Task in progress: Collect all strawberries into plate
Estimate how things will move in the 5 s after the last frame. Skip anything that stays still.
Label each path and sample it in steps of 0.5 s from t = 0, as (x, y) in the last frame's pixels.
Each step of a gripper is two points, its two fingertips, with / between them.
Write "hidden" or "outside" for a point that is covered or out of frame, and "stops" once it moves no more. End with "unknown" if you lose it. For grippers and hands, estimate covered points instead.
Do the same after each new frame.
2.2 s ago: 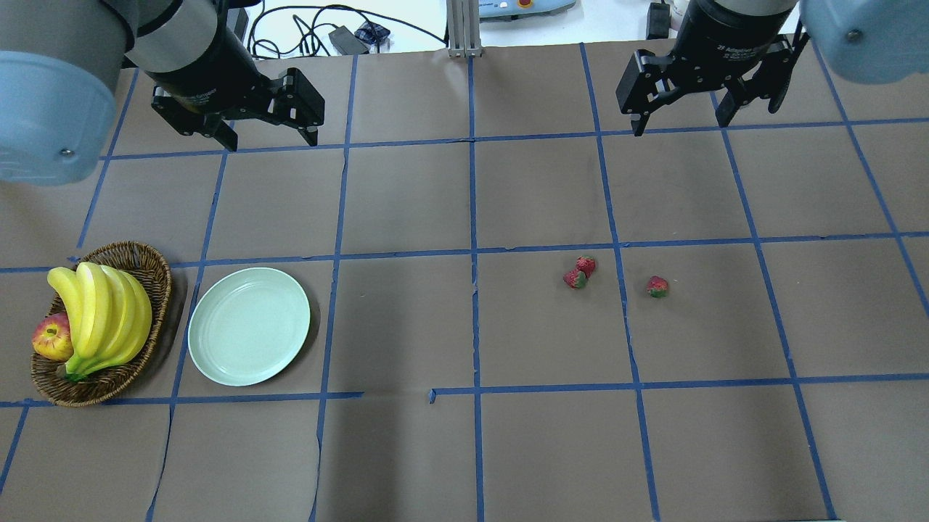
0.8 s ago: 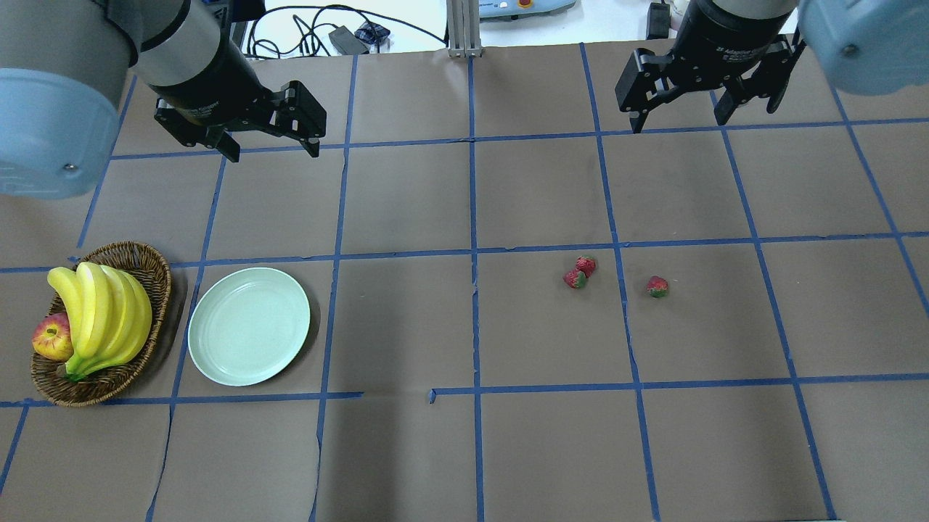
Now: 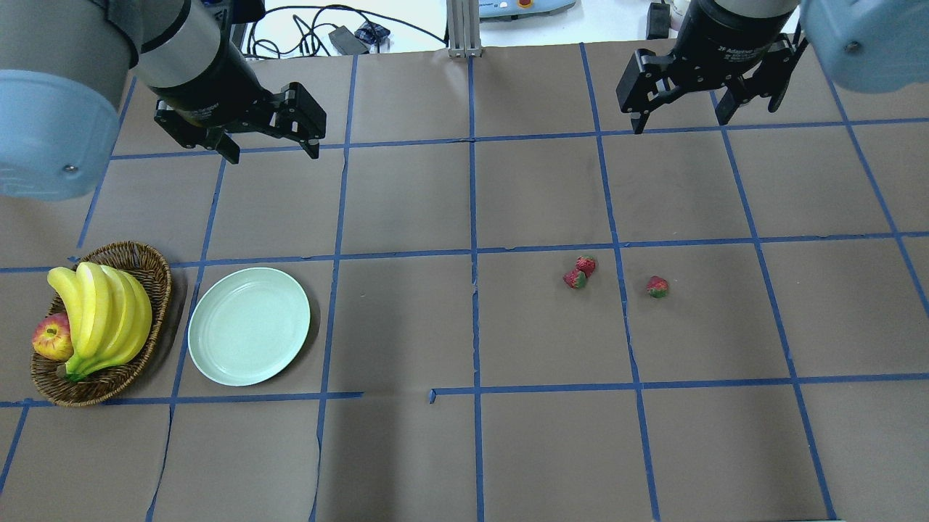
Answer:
red strawberry: (658, 287) (658, 287) (658, 287) (658, 287) (658, 287) (658, 287) (658, 287) (658, 287) (650, 274) (600, 249) (496, 265)
robot's left gripper: (240, 157)/(313, 152) (236, 160)/(310, 155) (235, 164)/(308, 160) (237, 167)/(310, 163) (239, 173)/(311, 169) stops
robot's right gripper: (638, 128)/(716, 119) (638, 129)/(716, 121) (633, 145)/(708, 137) (619, 210)/(683, 203) (625, 246)/(679, 236) (633, 274)/(684, 263) (634, 284)/(684, 273) (640, 288)/(676, 280) (650, 280)/(668, 277) (592, 236)/(611, 235) (477, 268)/(496, 269)

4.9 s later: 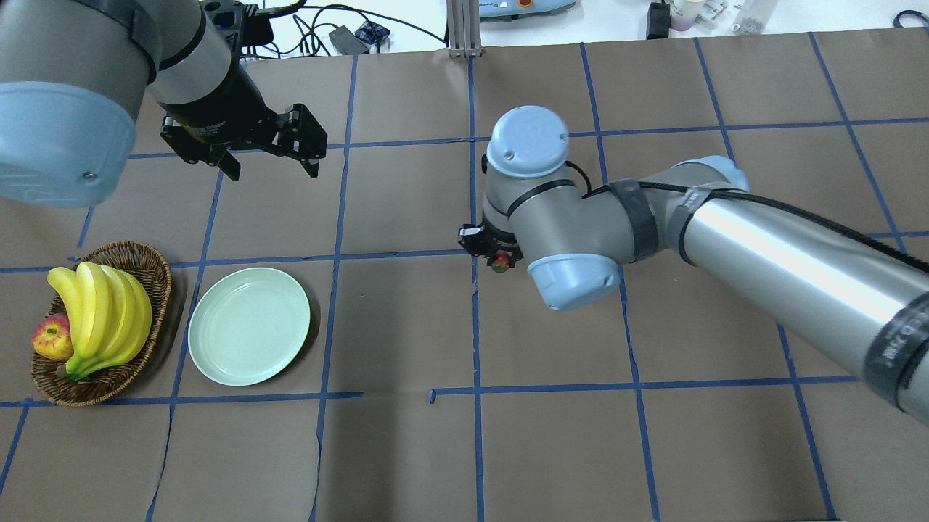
red strawberry: (499, 262) (478, 277) (456, 292) (440, 303) (440, 303) (440, 303) (440, 303) (440, 303) (440, 303) (440, 303) hidden
red strawberry: hidden hidden hidden (585, 265) (585, 265) (586, 266) (587, 266) (589, 267) (576, 250) (524, 253) (406, 329)
robot's right gripper: (494, 260)/(514, 261) (434, 298)/(452, 299) (424, 290)/(466, 293) (492, 243)/(543, 255) (556, 255)/(606, 272) (578, 258)/(619, 276) (581, 263)/(610, 277) (583, 262)/(604, 272) (568, 234)/(584, 242) (463, 256)/(481, 262) (401, 326)/(419, 328)

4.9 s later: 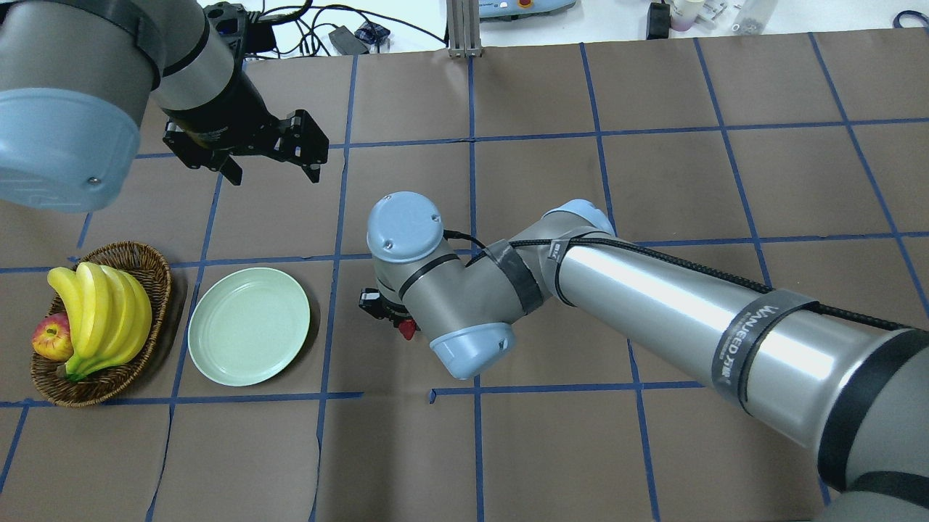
red strawberry: hidden hidden hidden hidden (575, 278) (575, 278) (533, 272) (454, 268) (406, 279) (397, 290) (392, 293)
robot's right gripper: (404, 320)/(422, 323) (393, 329)/(426, 332) (448, 278)/(504, 286) (534, 280)/(588, 285) (550, 284)/(603, 283) (566, 283)/(588, 282) (556, 259)/(574, 260) (457, 253)/(475, 258) (398, 287)/(415, 291) (392, 289)/(427, 294) (466, 242)/(524, 245)

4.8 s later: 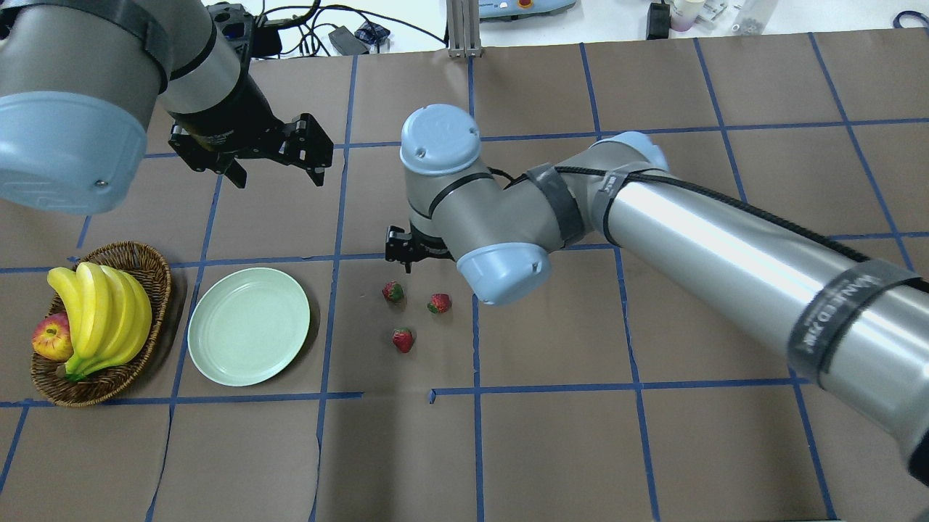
red strawberry: (392, 293) (392, 293) (392, 293) (392, 293) (392, 293) (392, 293) (392, 293) (392, 293) (392, 293) (389, 292) (351, 284)
robot's left gripper: (246, 182)/(318, 179) (246, 181)/(318, 178) (246, 181)/(318, 178) (247, 182)/(318, 179) (250, 184)/(321, 181) (258, 192)/(328, 189) (285, 209)/(349, 208) (332, 249)/(388, 245) (359, 282)/(408, 277) (372, 291)/(403, 288) (361, 273)/(379, 272)
robot's right gripper: (421, 267)/(472, 271) (542, 228)/(600, 225) (608, 203)/(670, 199) (626, 172)/(697, 168) (639, 143)/(713, 136) (655, 142)/(731, 131) stops

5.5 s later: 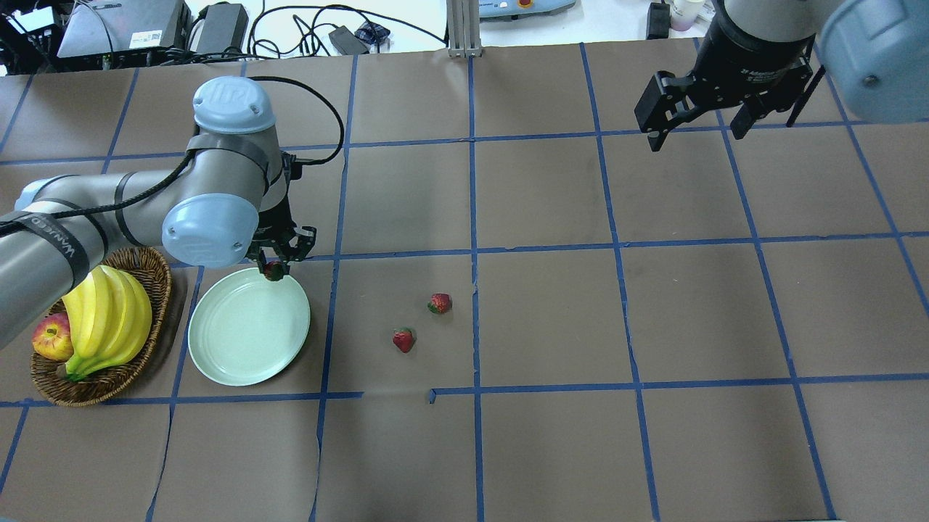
red strawberry: (404, 339) (404, 339) (404, 339) (404, 339) (403, 341) (399, 347) (399, 349) (399, 349) (399, 350) (398, 347) (368, 331)
red strawberry: (273, 270) (258, 325) (251, 331) (247, 331) hidden hidden hidden hidden hidden hidden (247, 331)
robot's left gripper: (269, 269)/(289, 269) (238, 312)/(269, 313) (301, 285)/(358, 284) (374, 307)/(423, 304) (386, 321)/(417, 319) (396, 329)/(403, 329) (397, 330)/(400, 329) (394, 331)/(401, 330) (386, 340)/(410, 339) (389, 349)/(410, 349) (360, 329)/(380, 330)

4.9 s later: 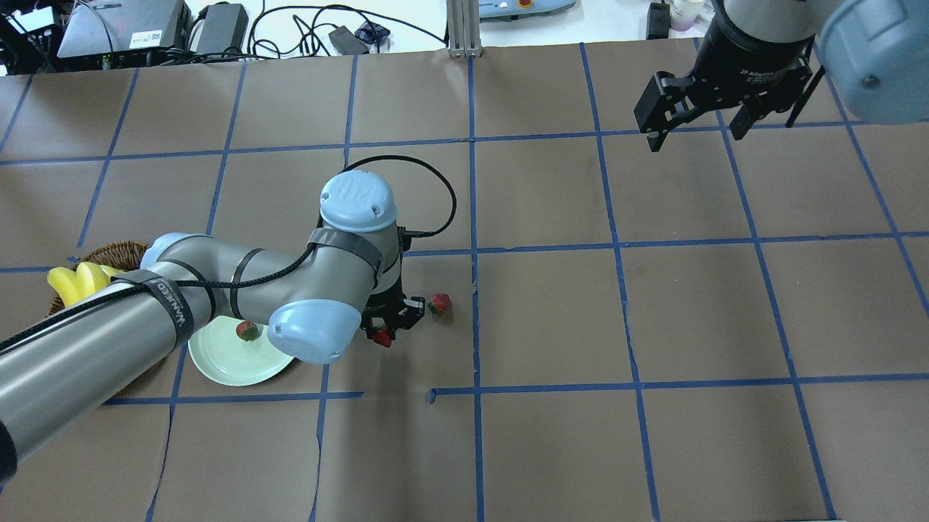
red strawberry: (440, 303) (440, 303) (440, 303) (440, 303) (440, 303) (440, 303) (375, 296) (295, 288) (269, 301) (291, 313) (274, 320)
red strawberry: (383, 335) (296, 315) (272, 327) (286, 339) stops
robot's left gripper: (371, 334)/(390, 335) (276, 313)/(296, 314) (259, 312)/(303, 316) (357, 282)/(411, 278) (410, 287)/(463, 282) (417, 302)/(457, 300) (410, 294)/(429, 294) (295, 285)/(315, 287) (244, 316)/(264, 319) (269, 268)/(322, 273) (263, 179)/(326, 186)

